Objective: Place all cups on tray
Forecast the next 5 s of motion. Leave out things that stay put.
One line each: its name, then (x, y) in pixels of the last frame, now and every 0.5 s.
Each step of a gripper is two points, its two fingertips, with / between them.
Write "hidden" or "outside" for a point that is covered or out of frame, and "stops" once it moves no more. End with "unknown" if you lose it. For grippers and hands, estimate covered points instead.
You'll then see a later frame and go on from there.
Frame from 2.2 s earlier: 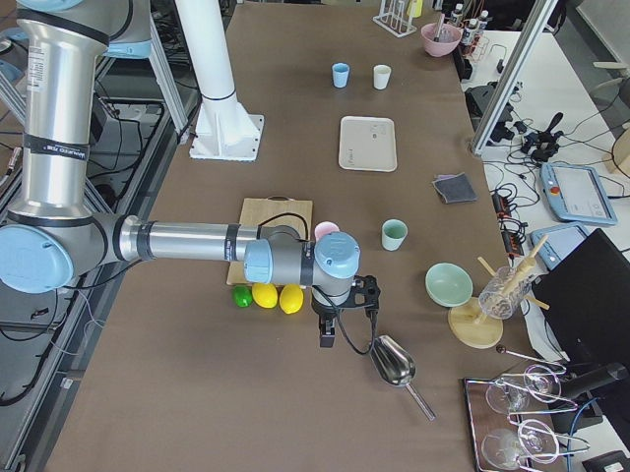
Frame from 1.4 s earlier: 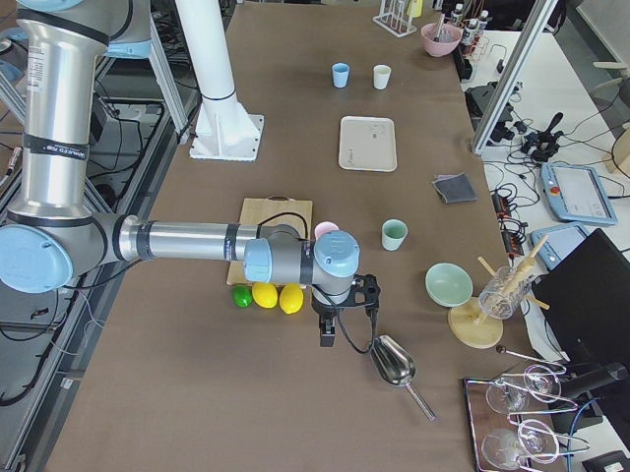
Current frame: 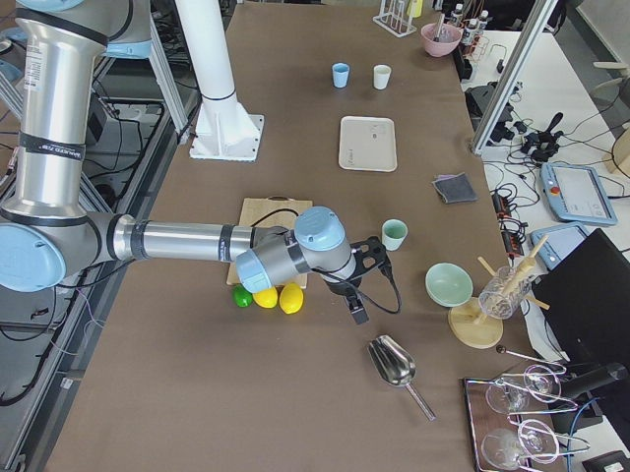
white cup: (382, 77) (382, 77) (382, 77) (382, 77) (382, 77) (382, 77) (383, 84) (385, 92) (385, 103) (383, 115) (383, 117)
robot's left gripper: outside outside (388, 12)/(381, 19) (387, 41)/(384, 48) (388, 59)/(385, 66) (385, 65)/(382, 70) (385, 69)/(384, 70) (388, 78)/(388, 78) (384, 101)/(384, 102) (384, 108)/(384, 109) (383, 104)/(383, 110)
robot's right gripper: (349, 287)/(362, 318) (365, 265)/(377, 296) (386, 228)/(393, 257) (388, 207)/(388, 233) stops

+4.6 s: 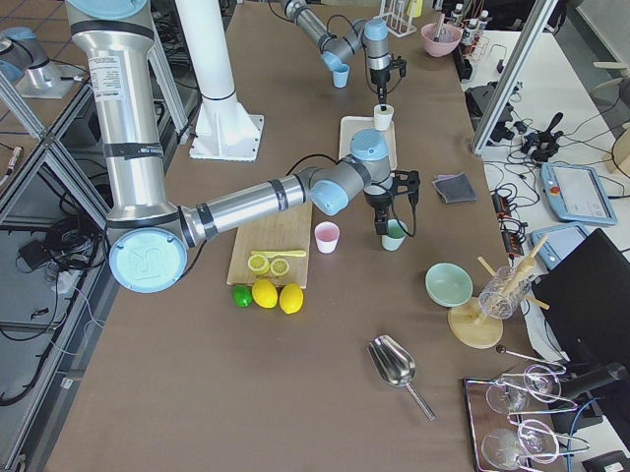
green cup: (394, 235) (394, 235) (394, 235) (394, 234) (394, 234) (397, 217) (398, 181) (385, 152) (380, 148) (378, 153) hidden
robot's left gripper: (383, 108)/(383, 109) (384, 101)/(383, 109) (388, 79)/(386, 88) (387, 75)/(384, 84) (387, 75)/(385, 84) (387, 75)/(384, 84) (387, 75)/(384, 84) (386, 76)/(384, 85) (386, 76)/(384, 85) (385, 74)/(383, 83) (370, 62)/(366, 71)
robot's right gripper: (386, 207)/(385, 233) (386, 206)/(386, 232) (399, 211)/(398, 235) (396, 227)/(396, 247) (393, 236)/(393, 246) (398, 224)/(398, 225) (397, 178)/(397, 178) (382, 150)/(382, 151) (377, 153)/(376, 154) (384, 141)/(380, 155) (393, 146)/(389, 166)

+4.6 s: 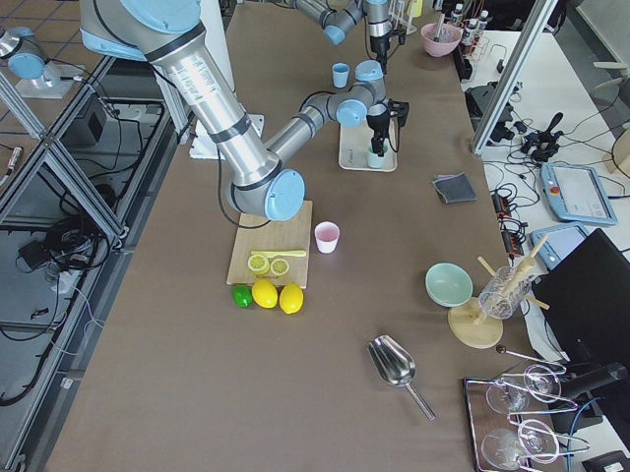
blue cup: (341, 75) (341, 75) (341, 75) (341, 75) (342, 77) (353, 88) (357, 99) (355, 111) (354, 118) stops
robot's left gripper: (383, 73)/(381, 81) (366, 60)/(362, 68) (351, 52)/(346, 61) (345, 58)/(340, 66) (343, 68)/(343, 68) (356, 77)/(356, 78) (359, 96)/(359, 96) (357, 107)/(356, 108) (373, 91)/(369, 101) (381, 63)/(377, 71) (381, 60)/(377, 68)
robot's right gripper: (386, 139)/(381, 156) (393, 151)/(390, 171) (388, 171)/(387, 192) (386, 176)/(385, 198) (383, 179)/(382, 201) (381, 184)/(379, 206) (380, 186)/(378, 209) (380, 187)/(378, 210) (374, 193)/(374, 215) (345, 222)/(344, 248) (328, 237)/(327, 261)

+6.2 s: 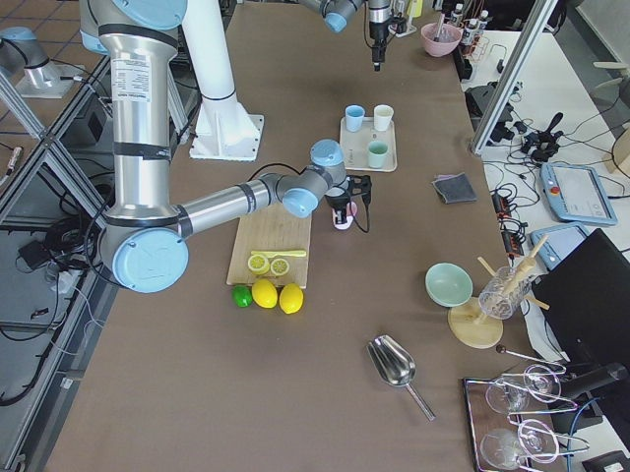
pink cup: (344, 214) (349, 191) (354, 167) (359, 144) (359, 146) stops
robot's left gripper: (381, 61)/(377, 69) (381, 61)/(376, 70) (381, 62)/(376, 70) (381, 62)/(376, 71) (381, 63)/(376, 72) (385, 56)/(380, 65) (396, 18)/(389, 29) outside outside outside outside
robot's right gripper: (345, 220)/(345, 221) (360, 176)/(360, 177) (355, 153)/(355, 154) (358, 147)/(358, 148) (364, 134)/(360, 147) (385, 141)/(384, 162) (405, 181)/(411, 206) (406, 235)/(417, 266) (350, 322)/(355, 361) (328, 353)/(334, 392) (337, 338)/(338, 374)

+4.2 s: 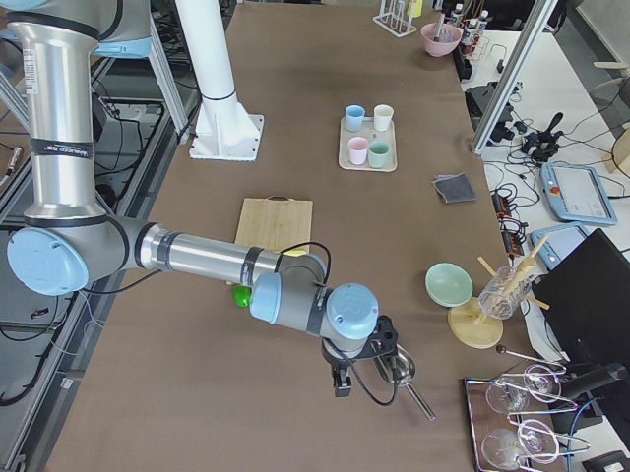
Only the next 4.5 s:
robot's right gripper: (334, 342)/(339, 382) (334, 349)/(337, 387) (335, 327)/(335, 362) (328, 321)/(327, 356) stops

